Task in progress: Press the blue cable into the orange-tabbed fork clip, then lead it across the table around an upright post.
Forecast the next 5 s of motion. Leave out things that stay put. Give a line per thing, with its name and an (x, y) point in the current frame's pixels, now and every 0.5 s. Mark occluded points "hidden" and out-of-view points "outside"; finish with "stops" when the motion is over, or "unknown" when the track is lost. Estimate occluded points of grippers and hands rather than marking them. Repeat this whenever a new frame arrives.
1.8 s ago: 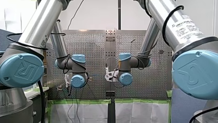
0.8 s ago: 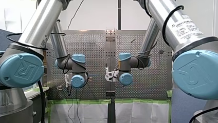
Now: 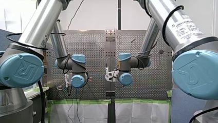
blue cable: (81, 96) (81, 96) (81, 96) (81, 96) (80, 94) (80, 93) (79, 91) (79, 90) (78, 92) (78, 95) (77, 98)
robot's left gripper: (86, 75) (86, 75) (86, 75) (86, 75) (85, 75) (85, 74) (84, 69) (83, 67) (80, 73) (76, 74) (74, 79)
robot's right gripper: (117, 72) (117, 72) (117, 72) (117, 72) (115, 73) (114, 76) (116, 69) (115, 65) (115, 67) (112, 72) (111, 79)

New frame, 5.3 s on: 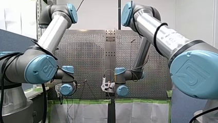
robot's left gripper: (75, 83) (77, 83) (77, 87) (78, 88) (77, 86) (77, 85) (77, 84) (77, 83) (76, 82) (76, 83) (76, 86)
robot's right gripper: (110, 85) (111, 88) (113, 87) (113, 87) (112, 86) (111, 90) (111, 88) (112, 86) (114, 83) stops

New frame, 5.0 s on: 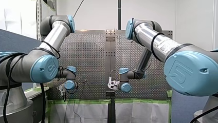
robot's left gripper: (76, 85) (78, 85) (79, 86) (80, 81) (80, 82) (81, 82) (82, 83) (81, 85) (80, 85) (81, 85) (83, 85)

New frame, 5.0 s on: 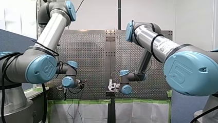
robot's left gripper: (83, 85) (86, 83) (87, 80) (90, 83) (90, 81) (90, 81) (89, 82) (90, 82) (90, 83) (91, 83) (92, 82)

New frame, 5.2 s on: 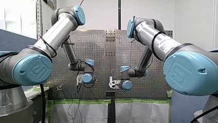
blue cable: (82, 96) (83, 92) (84, 88) (84, 84) (85, 80) (86, 76) (87, 73) (88, 71) (90, 70) (92, 69) (93, 70)
robot's left gripper: (93, 80) (95, 72) (97, 62) (97, 53) (98, 44) (100, 39) (102, 34) (106, 31) (111, 30) (117, 30) (121, 33)
robot's right gripper: (116, 83) (116, 75) (115, 65) (115, 54) (116, 42) (120, 31) (127, 28) (133, 29) (137, 29) (143, 30) (147, 30)

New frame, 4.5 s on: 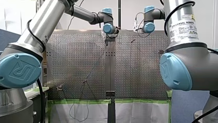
blue cable: (92, 69) (93, 70) (94, 70) (95, 71) (95, 72) (96, 73) (96, 74) (96, 74) (98, 73) (100, 71) (103, 69)
robot's left gripper: (117, 30) (121, 33) (123, 36) (125, 38) (125, 42) (125, 44) (124, 47) (123, 50) stops
robot's right gripper: (143, 30) (147, 30) (149, 31) (153, 34) (153, 39) (152, 45) (152, 50) (151, 60) (153, 68) (155, 75) (158, 82)

